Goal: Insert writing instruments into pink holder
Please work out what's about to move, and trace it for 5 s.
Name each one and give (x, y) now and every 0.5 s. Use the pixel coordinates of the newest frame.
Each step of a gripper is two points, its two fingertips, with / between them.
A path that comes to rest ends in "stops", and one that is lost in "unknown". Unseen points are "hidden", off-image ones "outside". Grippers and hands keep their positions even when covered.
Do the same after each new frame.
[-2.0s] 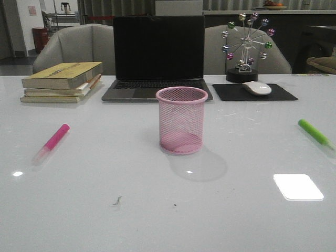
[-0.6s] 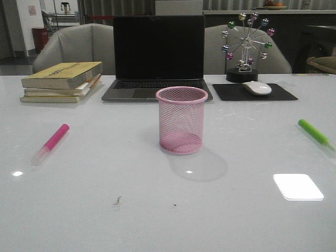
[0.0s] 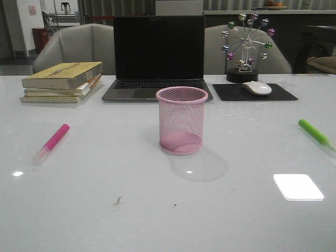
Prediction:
green highlighter pen: (317, 135) (317, 135) (317, 135) (317, 135) (317, 135) (317, 135) (317, 135) (317, 135) (313, 138) (316, 93) (280, 20)
robot's right gripper: outside outside outside outside (322, 75)/outside (301, 113)/(333, 112) (294, 132)/(324, 132) (291, 134)/(320, 133) (294, 137)/(309, 137) (300, 109)/(315, 108) outside

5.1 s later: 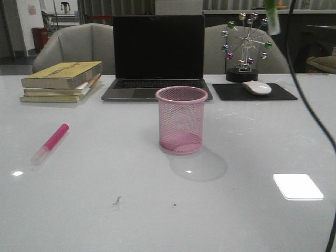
green highlighter pen: (270, 4) (184, 41) (185, 78) (179, 102) (177, 110) stops
robot's left gripper: outside outside outside outside outside outside outside outside/(20, 59) (32, 98)/(51, 98) (42, 117)/(60, 117) (62, 136)/(79, 137)
robot's right gripper: outside (173, 13)/(187, 12) (171, 69)/(183, 66) (185, 18)/(204, 17) outside outside outside outside outside outside outside

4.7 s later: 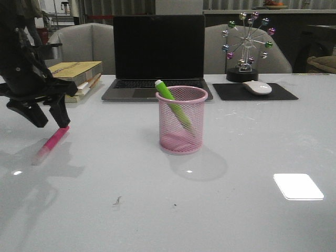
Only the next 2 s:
pink highlighter pen: (51, 144) (50, 145) (48, 146) (60, 101) (79, 36)
robot's left gripper: (48, 126)/(65, 126) (66, 137)/(83, 137) (64, 140)/(72, 141) (73, 105)/(81, 105) outside

